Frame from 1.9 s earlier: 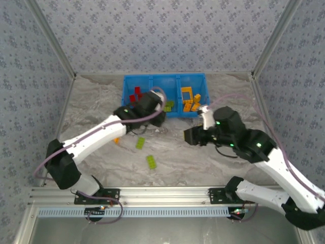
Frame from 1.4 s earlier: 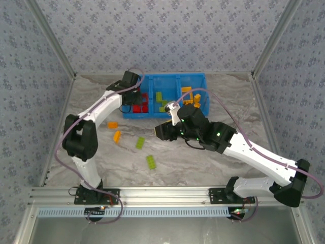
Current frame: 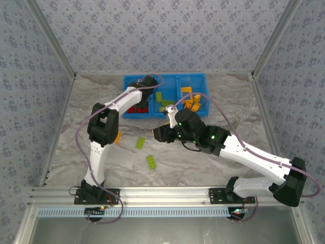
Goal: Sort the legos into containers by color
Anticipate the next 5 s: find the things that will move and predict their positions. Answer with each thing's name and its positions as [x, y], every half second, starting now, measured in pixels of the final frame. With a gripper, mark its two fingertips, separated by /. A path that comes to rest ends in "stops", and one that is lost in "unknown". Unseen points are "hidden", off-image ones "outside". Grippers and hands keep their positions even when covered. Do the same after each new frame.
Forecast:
long orange lego brick: [117, 136] hidden hidden hidden hidden hidden hidden hidden hidden hidden [194, 91]
robot's left gripper: [129, 102]/[137, 104] [112, 91]/[123, 90] [93, 122]/[104, 121] [92, 132]/[102, 131] [95, 134]/[106, 133] [127, 128]/[137, 131] [184, 121]/[195, 128] [184, 100]/[194, 104] [189, 90]/[199, 95] [175, 92]/[185, 95] [131, 98]/[140, 96]
robot's right gripper: [154, 131]/[161, 128] [148, 130]/[156, 126] [110, 141]/[122, 139] [110, 139]/[122, 138] [118, 136]/[122, 136] [148, 120]/[151, 120] [197, 105]/[201, 106] [192, 89]/[195, 90] [193, 89]/[197, 89] [192, 86]/[198, 87] [183, 80]/[193, 79]

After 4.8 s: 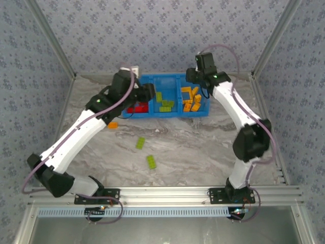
green lego brick: [140, 143] [140, 143] [140, 143] [140, 143] [141, 142] [145, 136] [160, 106] [165, 93] [168, 94] [169, 97] [169, 97]
robot's left gripper: [142, 90]/[152, 89] [128, 129]/[138, 128] [133, 141]/[144, 142] [136, 142]/[143, 143] [136, 143]/[144, 144] [140, 141]/[144, 141] [162, 99]/[167, 99] [163, 92]/[167, 91] [167, 95]/[171, 94] [166, 94]/[173, 93] [152, 85]/[161, 83]
robot's right gripper: [190, 75]/[199, 75] [167, 123]/[176, 117] [163, 152]/[173, 140] [163, 151]/[174, 140] [163, 151]/[173, 140] [164, 149]/[175, 138] [167, 119]/[181, 113] [171, 102]/[187, 100] [169, 102]/[184, 100] [168, 106]/[183, 104] [168, 107]/[183, 104]

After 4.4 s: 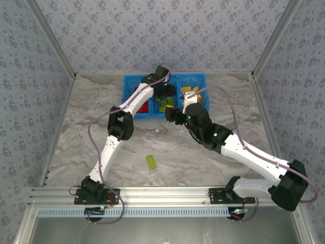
short orange lego brick: hidden hidden [112, 125] [112, 125] [112, 125] [112, 125] [112, 125] [111, 125] [121, 120] [157, 105] [187, 95]
robot's left gripper: [166, 95]/[173, 93] [161, 83]/[169, 81] [120, 119]/[130, 118] [91, 141]/[100, 139] [89, 145]/[98, 143] [89, 146]/[98, 144] [90, 145]/[99, 143] [91, 145]/[100, 142] [101, 142]/[109, 140] [146, 124]/[155, 126] [169, 122]/[178, 125]
robot's right gripper: [168, 106]/[183, 104] [169, 107]/[184, 105] [146, 115]/[161, 109] [110, 130]/[122, 119] [107, 131]/[117, 120] [111, 132]/[119, 120] [111, 130]/[119, 121] [112, 129]/[115, 125] [116, 127]/[120, 123] [157, 108]/[163, 105] [196, 103]/[202, 104]

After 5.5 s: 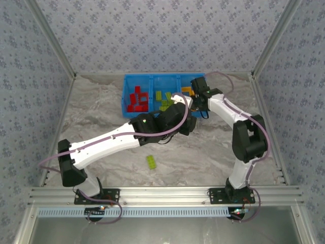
robot's left gripper: [183, 116]/[192, 119] [182, 117]/[192, 120] [172, 129]/[182, 131] [148, 148]/[160, 148] [145, 161]/[158, 159] [146, 163]/[153, 161] [153, 136]/[157, 136] [161, 88]/[165, 88] [159, 96]/[163, 96] [158, 101]/[161, 101] [156, 103]/[162, 104]
robot's right gripper: [194, 105]/[201, 106] [191, 107]/[199, 109] [192, 98]/[204, 100] [187, 142]/[199, 133] [182, 169]/[190, 156] [178, 168]/[186, 155] [176, 152]/[188, 140] [171, 119]/[187, 113] [173, 104]/[189, 102] [181, 105]/[197, 104] [182, 107]/[198, 105]

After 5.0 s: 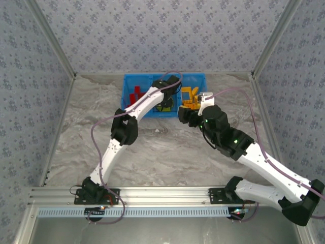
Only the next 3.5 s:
robot's left gripper: [157, 103]/[162, 104] [158, 103]/[163, 103] [162, 93]/[165, 94] [145, 101]/[148, 101] [94, 135]/[113, 127] [77, 137]/[96, 131] [88, 121]/[105, 117] [88, 120]/[105, 116]
robot's right gripper: [182, 107]/[198, 105] [183, 106]/[198, 105] [184, 107]/[200, 106] [191, 114]/[207, 111] [219, 120]/[241, 124] [231, 127]/[250, 134] [221, 117]/[238, 120] [221, 115]/[239, 118]

